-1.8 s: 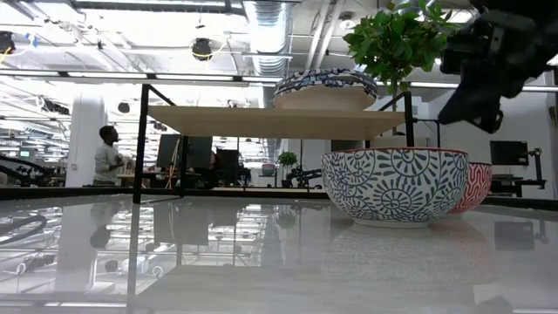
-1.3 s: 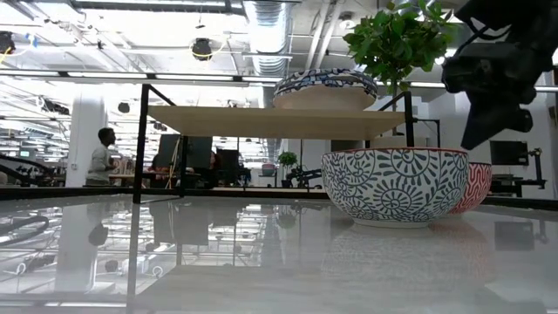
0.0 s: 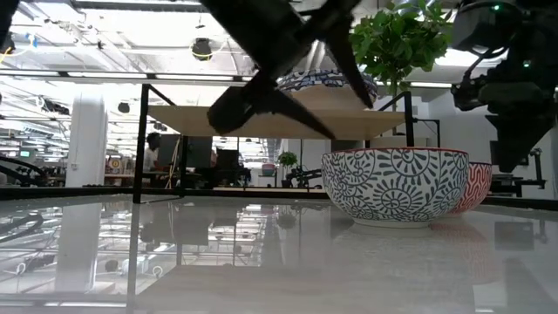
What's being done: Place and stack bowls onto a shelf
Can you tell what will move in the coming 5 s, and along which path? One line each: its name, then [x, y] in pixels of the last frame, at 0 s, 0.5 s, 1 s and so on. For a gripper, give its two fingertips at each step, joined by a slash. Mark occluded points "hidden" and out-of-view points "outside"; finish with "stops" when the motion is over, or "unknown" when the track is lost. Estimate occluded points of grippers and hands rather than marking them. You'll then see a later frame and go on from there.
gray swirl-patterned bowl: [395, 187] [391, 187] [391, 187] [391, 187] [388, 142] [385, 86] [382, 31] [324, 29] [267, 27] [240, 35] [233, 50]
robot's left gripper: [336, 136]/[367, 109] [340, 103]/[374, 80] [301, 126]/[333, 112] [305, 152]/[338, 138] [305, 183]/[330, 175] [328, 185]/[329, 184] [312, 64]/[312, 63] [244, 4]/[245, 4] [232, 23]/[232, 23] [221, 44]/[221, 43] [199, 37]/[200, 37]
robot's right gripper: [504, 168]/[506, 169] [490, 165]/[492, 166] [485, 163]/[487, 164] [485, 163]/[487, 164] [485, 164]/[486, 165] [484, 164]/[486, 164] [482, 163]/[484, 164] stops

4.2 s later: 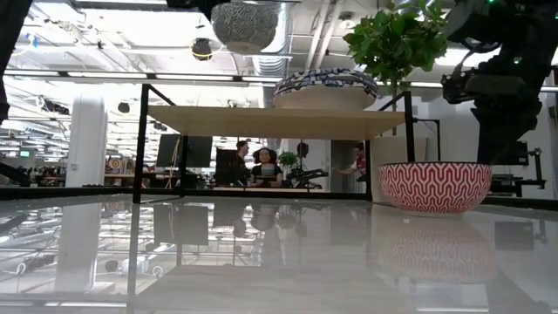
gray swirl-patterned bowl: [244, 26] [237, 41] [230, 56] [223, 71] [219, 92] [217, 99] stops
red patterned bowl: [435, 188] [435, 188] [435, 188] [435, 188] [435, 188] [435, 188] [435, 188] [435, 188] [428, 187] [392, 186] [341, 185]
robot's left gripper: [225, 35]/[226, 35] [216, 47]/[216, 47] [192, 50]/[193, 49] [207, 85]/[208, 84] [202, 102]/[202, 101] [198, 109]/[199, 109] [194, 111]/[204, 107] [195, 83]/[208, 77] [192, 51]/[204, 43] [190, 27]/[203, 16] outside
robot's right gripper: [480, 162]/[482, 163] [480, 162]/[482, 163] [478, 162]/[480, 163] [474, 162]/[476, 163] [474, 162]/[476, 163] [474, 162]/[476, 163] [474, 162]/[476, 163] [459, 160]/[461, 162] [454, 180]/[456, 181] [421, 179]/[421, 180] [378, 157]/[378, 158]

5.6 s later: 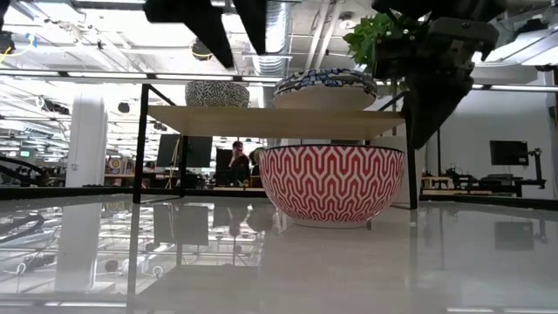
red patterned bowl: [331, 185] [336, 185] [340, 185] [324, 140] [278, 27] [225, 8] [216, 39] [220, 67] [220, 76] [222, 82] [223, 85]
robot's left gripper: [232, 66]/[258, 54] [256, 142]/[290, 136] [265, 181]/[293, 179] [281, 183]/[282, 183] [256, 50]/[256, 50] [198, 18]/[198, 18] [194, 50]/[194, 50] [203, 81]/[203, 81] [201, 87]/[201, 87] [201, 98]/[202, 97] [204, 97]/[215, 93]
robot's right gripper: [416, 141]/[416, 142] [433, 147]/[433, 148] [444, 151]/[444, 151] [452, 153]/[451, 154] [451, 153]/[450, 154] [442, 152]/[441, 152] [434, 150]/[434, 151] stops

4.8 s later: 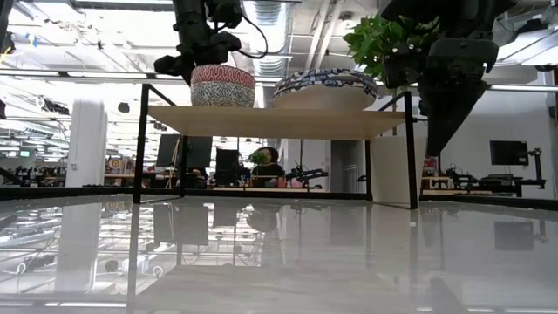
robot's left gripper: [201, 99]/[207, 96] [208, 86]/[222, 79] [200, 37]/[213, 27] outside outside [425, 32]/outside [502, 95]/outside [505, 79]/outside [545, 131]/outside outside outside
robot's right gripper: [432, 151]/[432, 151] [439, 153]/[439, 154] outside outside outside outside outside outside outside outside outside

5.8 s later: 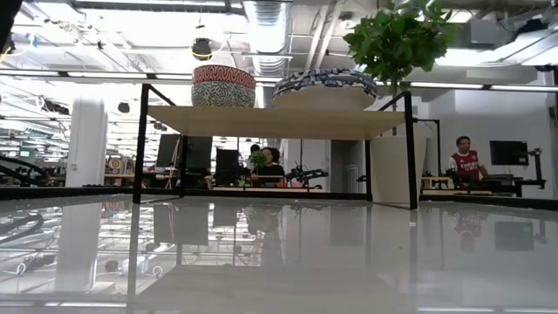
navy patterned bowl: hidden hidden hidden [228, 55] [227, 63] [225, 71] [222, 78] stops
robot's left gripper: outside [225, 8]/[225, 8] [210, 49]/[210, 49] [210, 68]/[210, 68] [208, 79]/[208, 79] [206, 84]/[209, 83] [199, 70]/[206, 68] [197, 57]/[205, 53] outside outside outside

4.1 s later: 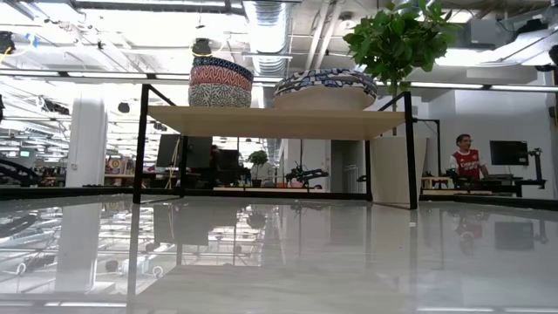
light blue star-patterned bowl: hidden hidden hidden [526, 187] [488, 184] [473, 183] [466, 175] [447, 159] hidden hidden hidden
robot's left gripper: outside outside outside outside outside [348, 114]/[394, 81] [347, 192]/[398, 168] [364, 214]/[366, 213] [292, 22]/[293, 21] outside [190, 8]/[191, 7]
robot's right gripper: outside outside outside [521, 171]/[522, 172] [500, 168]/[500, 169] [541, 173]/[541, 173] outside outside outside [555, 174]/[555, 174] [540, 174]/[541, 174]

